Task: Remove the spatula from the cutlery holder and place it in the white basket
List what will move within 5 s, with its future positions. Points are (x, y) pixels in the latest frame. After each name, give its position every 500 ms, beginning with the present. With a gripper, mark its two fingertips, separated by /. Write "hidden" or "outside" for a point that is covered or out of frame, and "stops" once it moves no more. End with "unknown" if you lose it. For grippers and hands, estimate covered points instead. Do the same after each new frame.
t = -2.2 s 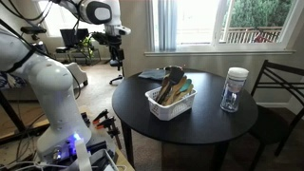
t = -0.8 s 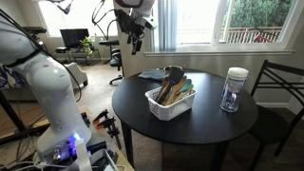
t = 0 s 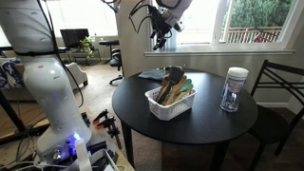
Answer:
gripper: (154, 50)/(151, 39) (162, 50)/(160, 39) (164, 49)/(162, 38) (164, 50)/(163, 39) (167, 55)/(164, 43) (177, 61)/(171, 51) (186, 62)/(177, 54) (185, 65)/(177, 57) (185, 61)/(176, 53) stops

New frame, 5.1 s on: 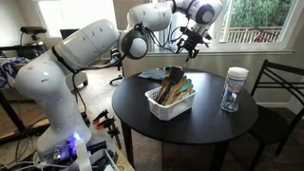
gripper: (186, 62)/(177, 54) (188, 64)/(180, 57) (190, 67)/(181, 60) (189, 67)/(181, 60) (188, 67)/(180, 61) (185, 69)/(178, 63) (182, 68)/(180, 66) (182, 65)/(181, 65) (183, 55)/(183, 55) (183, 50)/(182, 49) (185, 58)/(180, 54)

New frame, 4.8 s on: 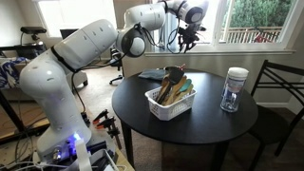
gripper: (184, 53)/(180, 51) (187, 64)/(179, 59) (189, 66)/(179, 60) (187, 66)/(178, 61) (185, 65)/(176, 60) (183, 65)/(178, 62) (182, 64)/(181, 64) (184, 65)/(179, 62) (188, 65)/(179, 60) (189, 66)/(180, 61) (185, 67)/(180, 64)

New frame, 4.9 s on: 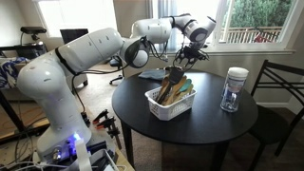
gripper: (185, 67)/(180, 64) (182, 66)/(182, 66) (181, 65)/(180, 65) (179, 56)/(179, 55) (180, 51)/(178, 51) (184, 61)/(177, 57) (187, 68)/(177, 62) (188, 67)/(180, 61) (185, 71)/(179, 64) (182, 70)/(180, 67) (181, 65)/(181, 65)

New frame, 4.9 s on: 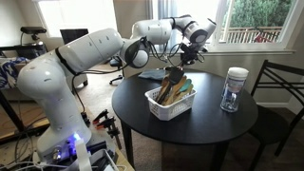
red spatula with metal handle: (176, 78) (176, 78) (176, 78) (176, 78) (176, 78) (176, 78) (176, 78) (176, 78) (175, 77) (174, 70) (174, 62)
gripper: (182, 67)/(182, 67) (178, 56)/(178, 55) (180, 57)/(176, 53) (183, 64)/(176, 57) (184, 71)/(177, 64) (183, 72)/(176, 64) (184, 72)/(177, 65) (183, 72)/(178, 67) (181, 69)/(180, 68) (179, 62)/(179, 62) (178, 54)/(178, 53)

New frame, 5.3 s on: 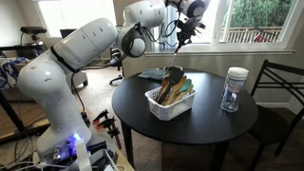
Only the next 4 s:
red spatula with metal handle: (174, 57) (174, 49) (169, 48) (165, 52) (167, 59) (168, 67) (166, 75) (164, 84) (163, 88)
gripper: (179, 48)/(179, 48) (180, 39)/(179, 39) (174, 38)/(174, 38) (170, 41)/(169, 41) (174, 48)/(173, 47) (175, 57)/(174, 57) (174, 66)/(174, 66) (174, 68)/(173, 67) (178, 69)/(170, 65)

